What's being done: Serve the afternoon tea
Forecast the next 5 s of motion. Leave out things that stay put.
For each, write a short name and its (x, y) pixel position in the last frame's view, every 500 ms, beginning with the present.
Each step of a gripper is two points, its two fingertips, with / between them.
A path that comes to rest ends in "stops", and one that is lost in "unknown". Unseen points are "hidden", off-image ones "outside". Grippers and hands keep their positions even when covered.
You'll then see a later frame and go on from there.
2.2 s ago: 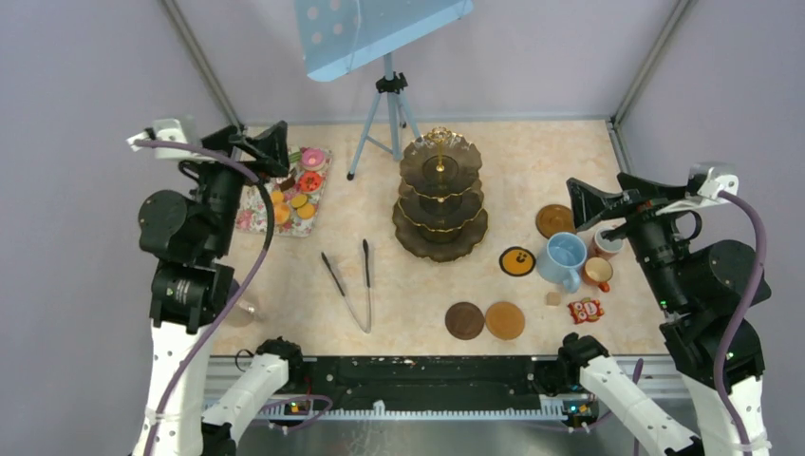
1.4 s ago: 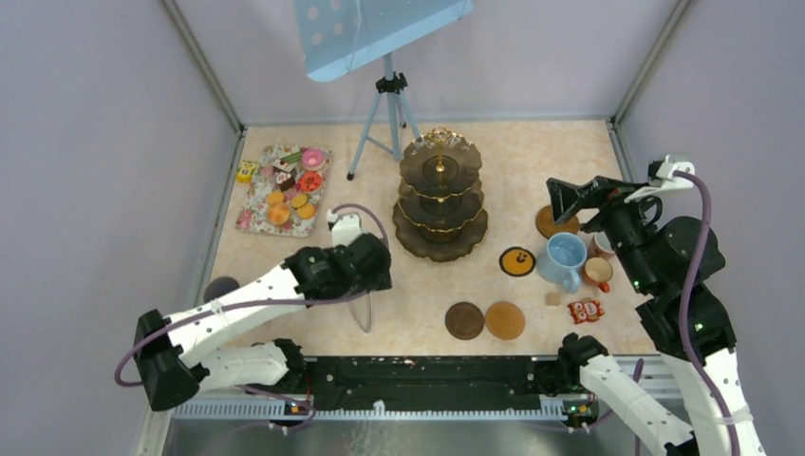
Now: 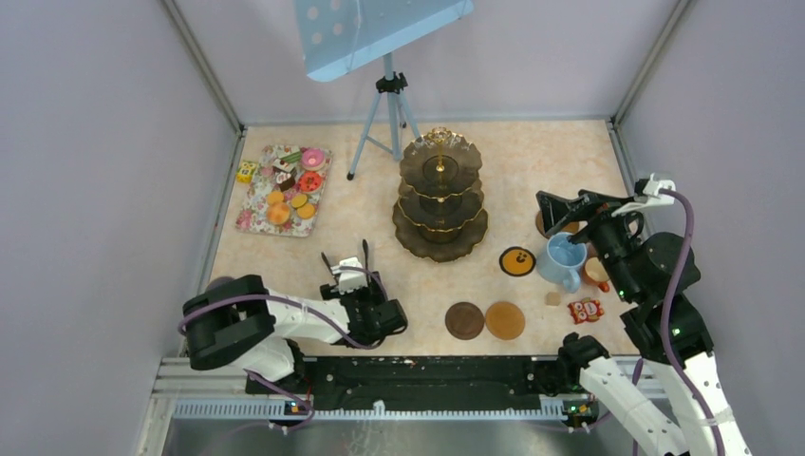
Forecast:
metal tongs with black tips: (352, 286) (346, 268) (357, 262) (360, 259) (339, 240) (312, 216) (287, 202) (269, 196) (269, 205) (271, 221) (272, 223)
robot's left gripper: (338, 293)/(370, 284) (339, 273)/(363, 264) (345, 268)/(377, 257) (345, 266)/(371, 255) (346, 259)/(369, 254) (314, 216)/(340, 211) (266, 198)/(288, 191) (260, 203)/(282, 197) (264, 208)/(284, 203) (262, 240)/(284, 232) (263, 243)/(286, 236)
robot's right gripper: (540, 191)/(579, 189) (540, 190)/(579, 188) (540, 190)/(578, 188) (543, 193)/(582, 191) (545, 194)/(584, 192) (545, 194)/(584, 192) (532, 193)/(570, 189) (519, 196)/(556, 189) stops

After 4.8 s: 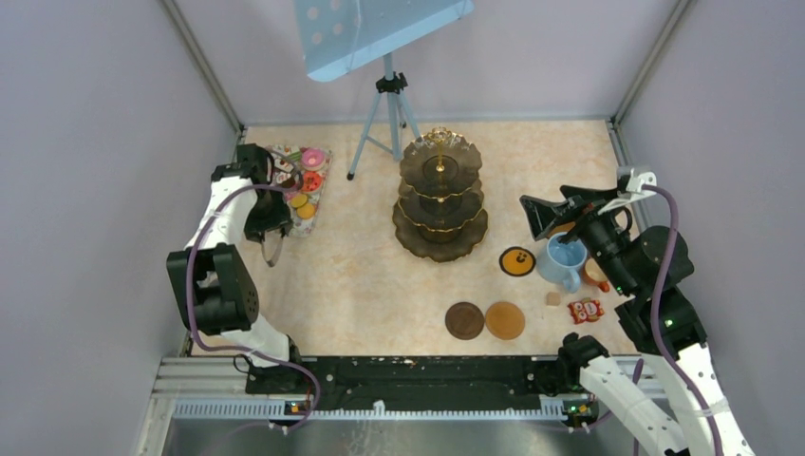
metal tongs with black tips: (272, 223) (273, 223) (274, 225) (277, 232) (282, 242) (285, 247) (286, 247) (286, 247) (287, 245) (284, 243) (279, 231)
robot's left gripper: (263, 242)/(286, 235) (263, 242)/(286, 235) (264, 242)/(288, 234) (267, 242)/(290, 233) (271, 254)/(295, 245) (268, 263)/(299, 247) (272, 270)/(300, 253) (277, 268)/(302, 254) (277, 265)/(300, 252) (276, 262)/(294, 254) (270, 251)/(289, 244)

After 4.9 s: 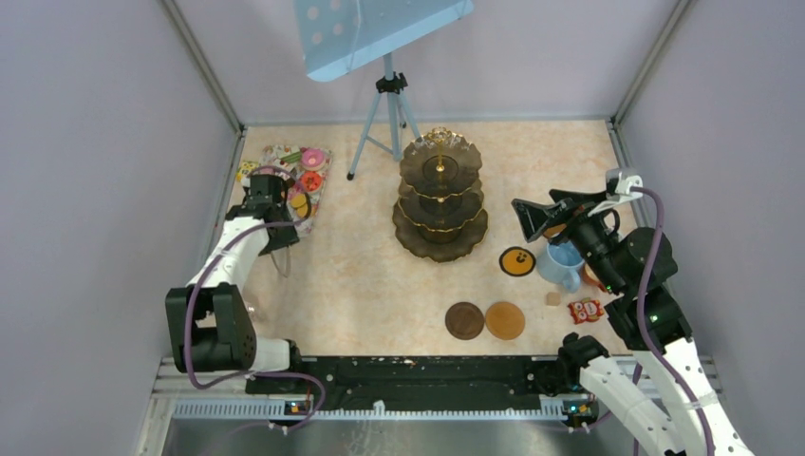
metal tongs with black tips: (279, 232) (276, 228) (275, 229) (275, 229) (276, 230) (278, 228) (337, 245) (362, 237) (389, 222) (398, 219) (396, 223)
round orange pastry: hidden hidden hidden hidden hidden hidden (353, 207) (383, 205) hidden hidden hidden
robot's left gripper: (271, 251)/(289, 244) (266, 248)/(285, 244) (265, 250)/(285, 246) (264, 251)/(285, 247) (267, 253)/(285, 249) (265, 245)/(282, 241) (329, 255)/(345, 257) (351, 244)/(365, 250) (376, 225)/(388, 234) (384, 221)/(396, 230) (381, 226)/(394, 236)

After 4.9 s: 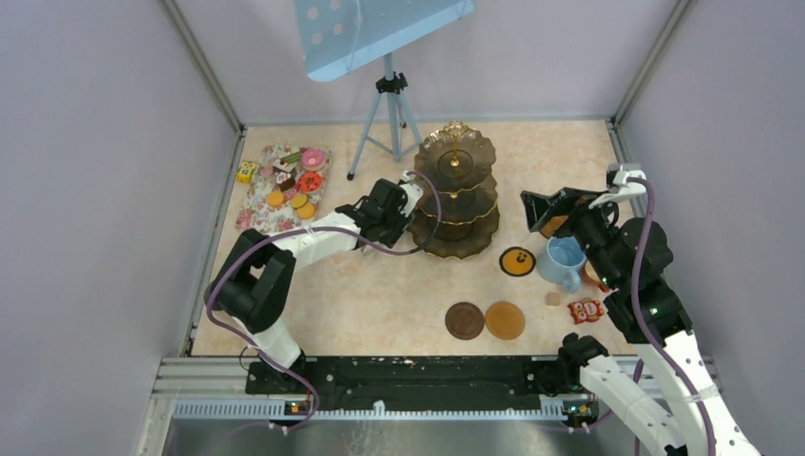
metal tongs with black tips: (396, 223) (396, 223) (393, 223) (388, 225) (378, 232) (354, 235) (319, 216) (289, 183) (294, 178) (298, 180) (300, 186)
robot's left gripper: (381, 226)/(394, 236) (381, 223)/(396, 234) (379, 223)/(395, 234) (377, 225)/(393, 238) (367, 235)/(384, 246) (342, 241)/(360, 249) (301, 225)/(321, 228) (278, 196)/(299, 194) (287, 200)/(308, 198) (288, 203)/(308, 202) (289, 208)/(310, 208)
robot's right gripper: (524, 191)/(562, 187) (524, 190)/(561, 187) (523, 190)/(561, 187) (523, 190)/(560, 187) (523, 190)/(560, 187) (516, 197)/(553, 195) (509, 220)/(545, 216) stops

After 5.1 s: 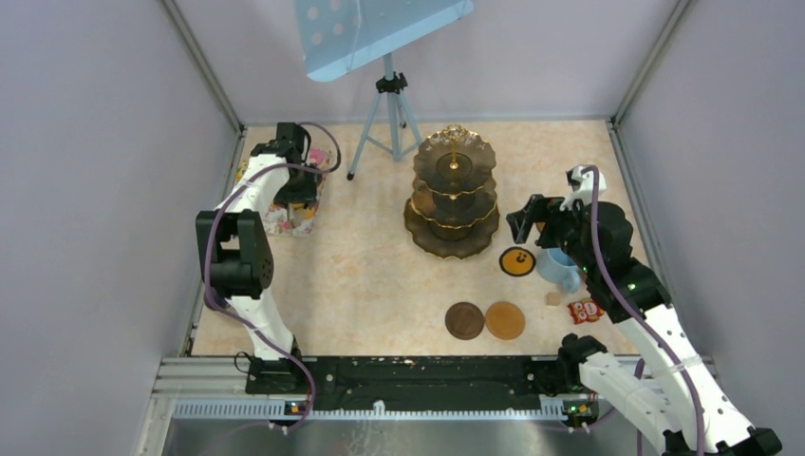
metal tongs with black tips: (301, 186) (302, 190) (302, 190) (303, 190) (303, 191) (313, 202) (371, 248) (407, 260) (440, 268) (452, 258) (462, 248)
red iced donut: hidden hidden hidden hidden hidden hidden (391, 217) (429, 230) (463, 239) (473, 230) (483, 222)
robot's left gripper: (289, 208)/(310, 208) (292, 211)/(312, 210) (293, 211)/(313, 210) (295, 211)/(313, 211) (293, 209)/(310, 209) (301, 216)/(317, 217) (361, 261)/(377, 267) (401, 283)/(416, 291) (429, 276)/(444, 283) (449, 258)/(464, 265) (446, 254)/(463, 262)
robot's right gripper: (510, 215)/(545, 213) (509, 216)/(545, 214) (509, 216)/(545, 214) (509, 216)/(545, 214) (510, 216)/(545, 214) (511, 216)/(547, 214) (520, 208)/(561, 206) (531, 208)/(573, 207) (534, 213)/(575, 212) stops

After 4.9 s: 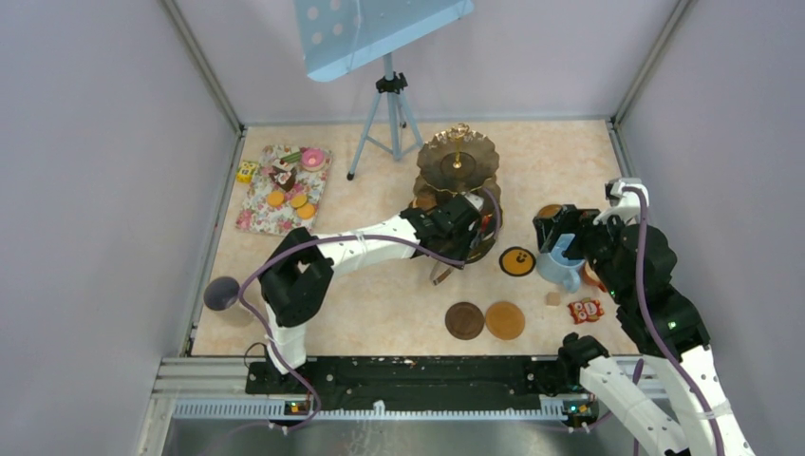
metal tongs with black tips: (463, 248) (459, 250) (427, 264) (354, 244) (328, 219) (317, 194) (306, 169) stops
robot's left gripper: (446, 254)/(463, 262) (443, 256)/(462, 265) (415, 270)/(433, 279) (338, 254)/(358, 258) (291, 202)/(311, 199) (294, 176)/(314, 172) (304, 185)/(323, 179) (305, 183)/(324, 178) stops

